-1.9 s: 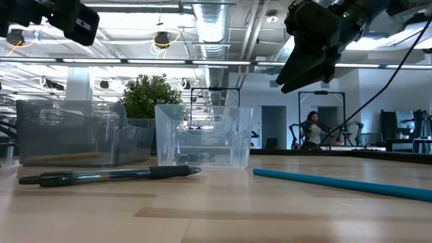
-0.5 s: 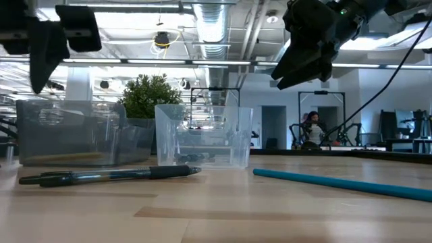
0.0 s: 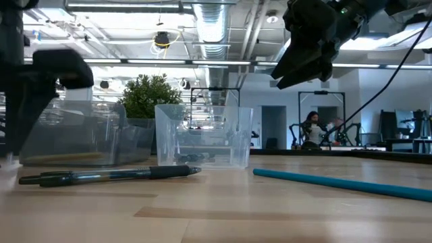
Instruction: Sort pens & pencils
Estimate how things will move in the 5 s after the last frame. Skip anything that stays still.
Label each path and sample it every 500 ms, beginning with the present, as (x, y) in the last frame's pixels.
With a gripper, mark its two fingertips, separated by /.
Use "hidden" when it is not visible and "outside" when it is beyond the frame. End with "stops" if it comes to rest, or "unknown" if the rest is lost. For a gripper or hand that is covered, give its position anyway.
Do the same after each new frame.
robot's left gripper: (11, 153)/outside outside outside outside outside outside outside outside outside (0, 112)/outside (96, 57)/(96, 57)
robot's right gripper: (272, 76)/(278, 87) (274, 73)/(280, 86) (274, 71)/(279, 85) (271, 67)/(276, 82) (271, 67)/(276, 82) (271, 67)/(276, 82) (271, 67)/(276, 82) (271, 67)/(276, 82) (271, 67)/(276, 82) (273, 66)/(277, 82) (275, 67)/(278, 83)

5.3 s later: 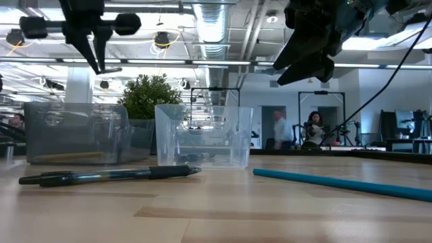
gray translucent bin: (88, 134) (89, 134) (90, 134) (94, 134) (99, 134) stops
dark pencil: (109, 71) (107, 92) (105, 114) (108, 125) (109, 127) (103, 126) (106, 126) (108, 143) (110, 160) stops
robot's left gripper: (100, 74)/(100, 74) (102, 95)/(101, 95) (101, 110)/(101, 110) (97, 124)/(96, 124) (105, 125)/(101, 124) (97, 124)/(94, 123) (101, 124)/(98, 124) (105, 125)/(102, 124) (108, 121)/(105, 121) (141, 52)/(139, 52) (139, 29)/(137, 27)

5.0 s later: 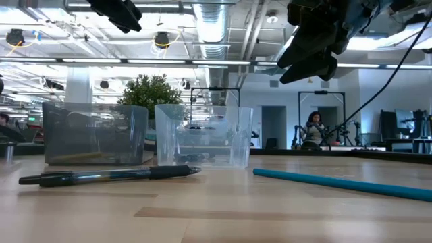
robot's left gripper: (139, 29)/(137, 27) (145, 34)/(140, 25) (148, 22)/(144, 12) (143, 26)/(137, 9) (140, 85)/(138, 69) (97, 127)/(92, 113) (74, 158)/(72, 152) (73, 188)/(72, 192) (94, 176)/(91, 181) (80, 179)/(82, 184) (73, 181)/(73, 185)
robot's right gripper: (279, 65)/(281, 82) (279, 65)/(281, 82) (291, 78)/(292, 92) (297, 85)/(297, 97) stops

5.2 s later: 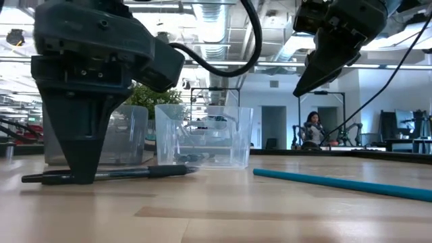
black retractable pen: (110, 175) (110, 175) (141, 162) (140, 151) (172, 101) (197, 84) (195, 99) (195, 119) (194, 149) (196, 151) (207, 156)
robot's left gripper: (76, 180)/(77, 182) (77, 199)/(76, 201) (116, 166)/(117, 167) (119, 154)/(119, 155) (154, 82)/(155, 81) (189, 88)/(191, 88) (189, 101)/(191, 101) (192, 112)/(194, 112) (190, 148)/(192, 147) (191, 150)/(193, 149) (204, 146)/(210, 145)
robot's right gripper: (299, 87)/(295, 95) (300, 87)/(295, 96) (300, 88)/(295, 95) (300, 88)/(295, 96) (301, 88)/(295, 96) (301, 88)/(295, 95) (302, 89)/(295, 95) (304, 91)/(296, 97) (307, 94)/(299, 99) stops

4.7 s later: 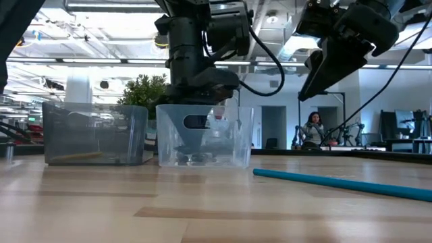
black retractable pen: (199, 152) (212, 159) stops
robot's left gripper: (192, 149)/(196, 149) (212, 131)/(218, 129) (211, 41)/(214, 41) outside (136, 45)/(137, 45) (145, 37)/(140, 35) (103, 24)/(98, 20) (103, 33)/(99, 30) (102, 36)/(98, 33) stops
robot's right gripper: (308, 95)/(300, 100) (311, 98)/(302, 102) (311, 97)/(302, 102) (299, 88)/(293, 94) (287, 86)/(285, 94) (266, 63)/(272, 80) (275, 51)/(284, 77) (280, 82)/(298, 96) (329, 100)/(356, 118) (382, 173)/(412, 178) (380, 191)/(408, 191)

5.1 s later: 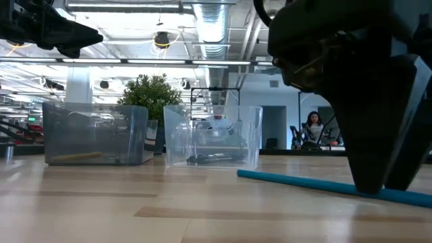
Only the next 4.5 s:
robot's right gripper: (375, 190)/(405, 191) (375, 190)/(402, 190) (390, 226)/(414, 216) (373, 220)/(399, 211) (373, 220)/(399, 212) (382, 219)/(399, 212) (394, 219)/(412, 214) (412, 225)/(412, 216) (412, 226)/(408, 217) (404, 222)/(407, 216)

